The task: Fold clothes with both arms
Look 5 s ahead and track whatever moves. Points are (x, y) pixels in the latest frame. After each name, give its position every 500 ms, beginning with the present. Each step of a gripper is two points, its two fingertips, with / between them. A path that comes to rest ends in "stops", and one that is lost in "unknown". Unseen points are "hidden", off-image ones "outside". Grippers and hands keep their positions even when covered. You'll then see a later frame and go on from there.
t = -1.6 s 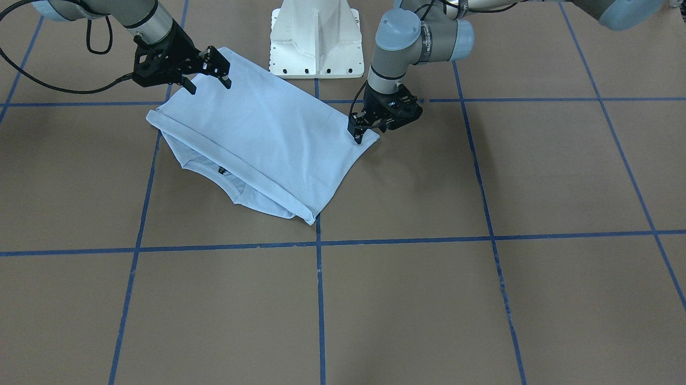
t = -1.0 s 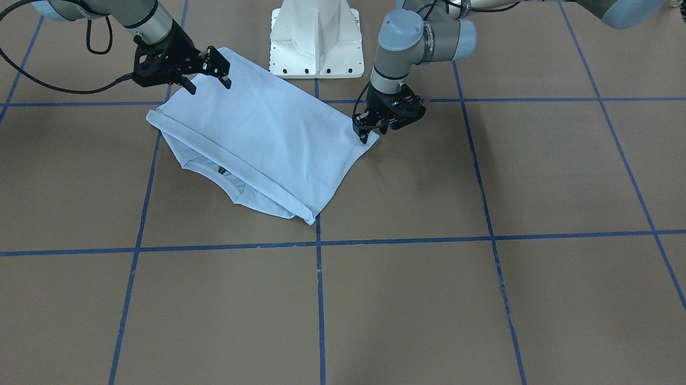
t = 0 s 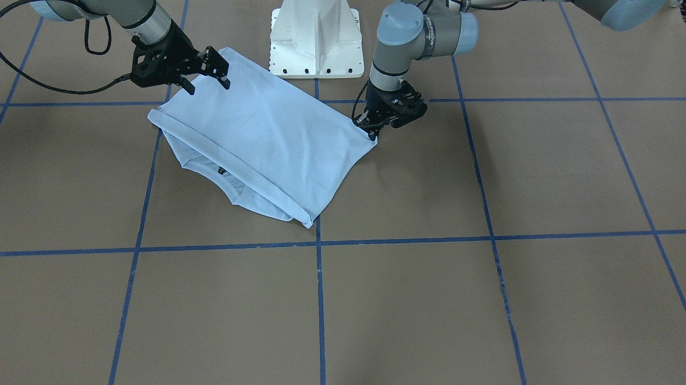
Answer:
light blue T-shirt: (263, 138) (280, 160) (298, 183) (313, 202) (313, 206) (314, 211) stops
robot's left gripper: (372, 139)/(372, 140) (388, 165)/(388, 166) (402, 217)/(401, 218) (399, 267)/(399, 267) (386, 299)/(385, 299) (391, 304)/(381, 306) (413, 279)/(375, 284) (434, 218)/(395, 220) (434, 184)/(395, 185) (431, 181)/(392, 181) (429, 181)/(391, 181)
robot's right gripper: (228, 88)/(196, 93) (225, 91)/(193, 96) (222, 95)/(189, 100) (218, 102)/(185, 106) (217, 106)/(184, 109) (217, 110)/(184, 113) (227, 123)/(193, 127) (266, 120)/(229, 124) (277, 120)/(242, 127) (273, 125)/(240, 133) (269, 128)/(236, 136)

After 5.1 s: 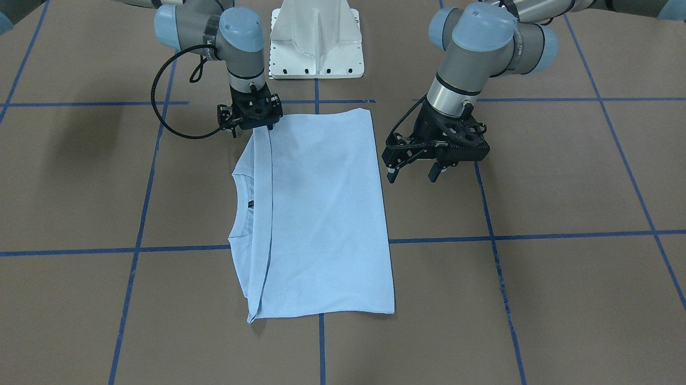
robot's left gripper: (429, 181)/(391, 181) (428, 181)/(390, 181) (421, 178)/(383, 178) (413, 173)/(376, 173) (411, 171)/(374, 172) (384, 141)/(354, 147) (370, 116)/(344, 126) (367, 110)/(345, 119) (364, 112)/(348, 120) (358, 116)/(354, 118) (358, 109)/(357, 110)
robot's right gripper: (269, 129)/(236, 136) (265, 132)/(232, 140) (251, 138)/(217, 146) (228, 148)/(193, 155) (228, 148)/(191, 157) (246, 129)/(208, 139) (257, 120)/(220, 131) (258, 121)/(220, 132) (256, 121)/(219, 132) (255, 121)/(218, 132) (260, 119)/(223, 126)

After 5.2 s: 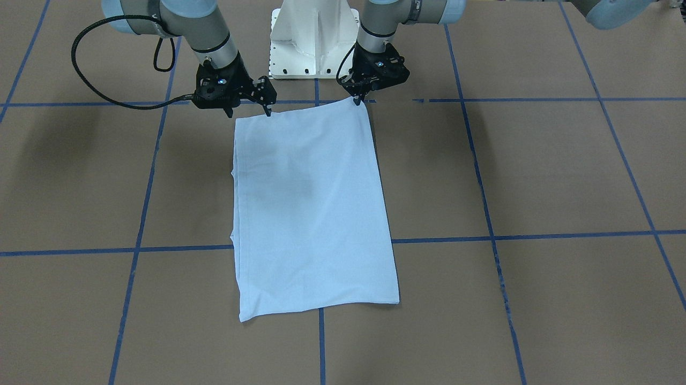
light blue T-shirt: (312, 210) (312, 208) (312, 207) (313, 207) (313, 206) (313, 206) (313, 202) (314, 193) (315, 188) (317, 184) (320, 180)
robot's left gripper: (358, 104)/(357, 105) (356, 103)/(355, 103) (355, 102)/(354, 102) (354, 102)/(353, 102) (354, 102)/(353, 102) (354, 102)/(353, 102) (355, 102)/(353, 102) (360, 97)/(358, 97) (361, 64)/(360, 64) (362, 58)/(361, 59) (369, 83)/(368, 83)
robot's right gripper: (268, 115)/(232, 117) (277, 110)/(247, 103) (274, 119)/(245, 109) (271, 125)/(243, 114) (269, 126)/(244, 116) (262, 122)/(256, 120) (262, 120)/(261, 120) (269, 107)/(268, 107) (276, 78)/(275, 77) (277, 76)/(276, 76) (272, 107)/(271, 107)

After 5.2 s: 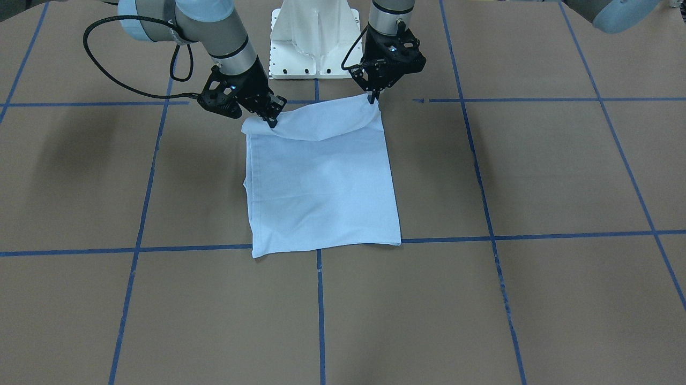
light blue T-shirt: (320, 179) (321, 185) (321, 192) (322, 198) stops
robot's left gripper: (373, 103)/(371, 104) (380, 148)/(379, 148) (387, 174)/(385, 175) (404, 223)/(389, 228) (433, 240)/(395, 251) (453, 228)/(415, 235) (530, 229)/(488, 233) outside/(634, 230) outside outside outside
robot's right gripper: (273, 126)/(272, 126) (274, 158)/(273, 158) (280, 179)/(279, 179) (280, 238)/(268, 232) (275, 262)/(239, 248) (277, 224)/(237, 216) (212, 206)/(166, 208) (59, 216)/(4, 225) outside outside outside

